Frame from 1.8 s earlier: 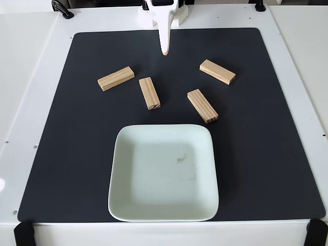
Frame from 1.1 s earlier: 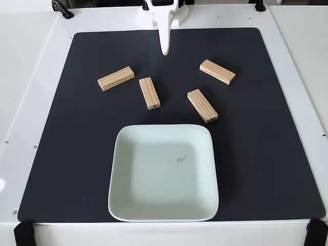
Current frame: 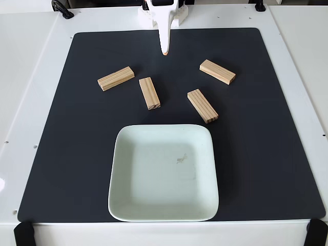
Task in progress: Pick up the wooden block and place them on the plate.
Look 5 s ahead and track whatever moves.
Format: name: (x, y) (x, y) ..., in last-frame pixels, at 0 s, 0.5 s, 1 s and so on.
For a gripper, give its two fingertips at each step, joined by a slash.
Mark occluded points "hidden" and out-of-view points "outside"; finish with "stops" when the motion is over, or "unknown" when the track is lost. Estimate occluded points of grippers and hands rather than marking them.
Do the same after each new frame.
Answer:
gripper: (164, 55)/(164, 55) (164, 56)/(164, 56) (173, 35)/(173, 35) (194, 18)/(194, 18) (187, 31)/(188, 31) (185, 62)/(186, 62) (189, 69)/(199, 66) (183, 97)/(217, 90) (184, 103)/(217, 96) (188, 110)/(220, 102) (196, 109)/(227, 100)

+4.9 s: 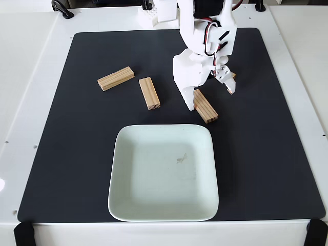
wooden block: (203, 106) (202, 100) (201, 94) (200, 88) (196, 111) (192, 135) (174, 160) (154, 186) (163, 189) (168, 194) (168, 194)
gripper: (194, 109)/(226, 100) (194, 112)/(211, 108) (194, 112)/(201, 110) (192, 90)/(200, 89) (215, 76)/(225, 75) (200, 125)/(204, 126) (147, 173)/(148, 176) (155, 182)/(155, 186) (167, 182)/(169, 185) (167, 181)/(172, 196) (169, 148)/(175, 160)

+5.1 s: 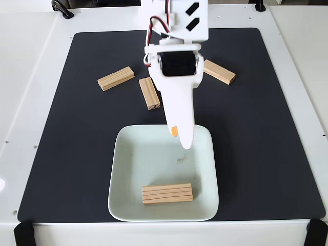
gripper: (176, 132)/(183, 142) (180, 72)/(183, 72) (170, 60)/(170, 60) (154, 67)/(154, 67) (154, 67)/(154, 67) (151, 74)/(151, 74) (151, 72)/(143, 75) (152, 73)/(122, 83) (152, 86)/(121, 95) (155, 92)/(125, 102) (156, 96)/(138, 101)

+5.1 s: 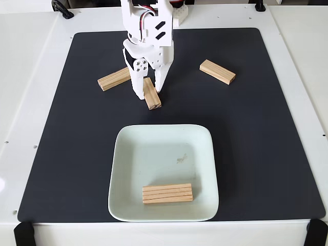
wooden block: (151, 93) (151, 94) (155, 37) hidden (160, 1) (162, 152) (168, 176) (169, 182) (166, 197) (165, 194) (165, 193)
gripper: (155, 96)/(147, 98) (155, 95)/(148, 97) (159, 39)/(152, 39) outside (145, 7)/outside (163, 144)/(164, 144) (169, 176)/(171, 179) (169, 176)/(171, 180) (165, 177)/(170, 190) (173, 116)/(183, 121) (167, 54)/(184, 55)

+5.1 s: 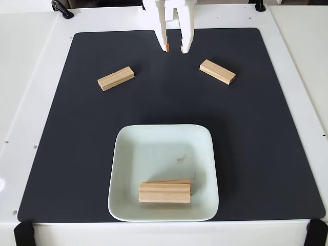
wooden block: (116, 78) (116, 78) (116, 78) (116, 78) (116, 78) (116, 78) (116, 79) (116, 79) (119, 79) (137, 82) (155, 85)
gripper: (166, 52)/(177, 52) (149, 37)/(150, 37) (125, 46)/(125, 46) (102, 49)/(103, 49) (99, 55)/(114, 71) (105, 62)/(128, 87) (110, 73)/(134, 97) (113, 75)/(139, 98) (114, 77)/(118, 81) (113, 75)/(116, 79) (143, 52)/(145, 53)

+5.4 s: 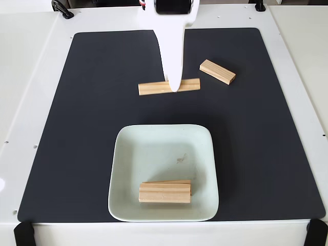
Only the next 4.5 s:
wooden block: (165, 193) (165, 193) (165, 193) (165, 200) stops
wooden block: (169, 87) (166, 148) (164, 162) (164, 153) stops
gripper: (170, 91)/(170, 91) (171, 152)/(171, 155) (170, 158)/(171, 161) (159, 152)/(158, 172) (159, 141)/(157, 162) (175, 92)/(177, 97) (189, 62)/(189, 62) (212, 38)/(212, 39) (219, 48)/(219, 48) (205, 63)/(207, 62)

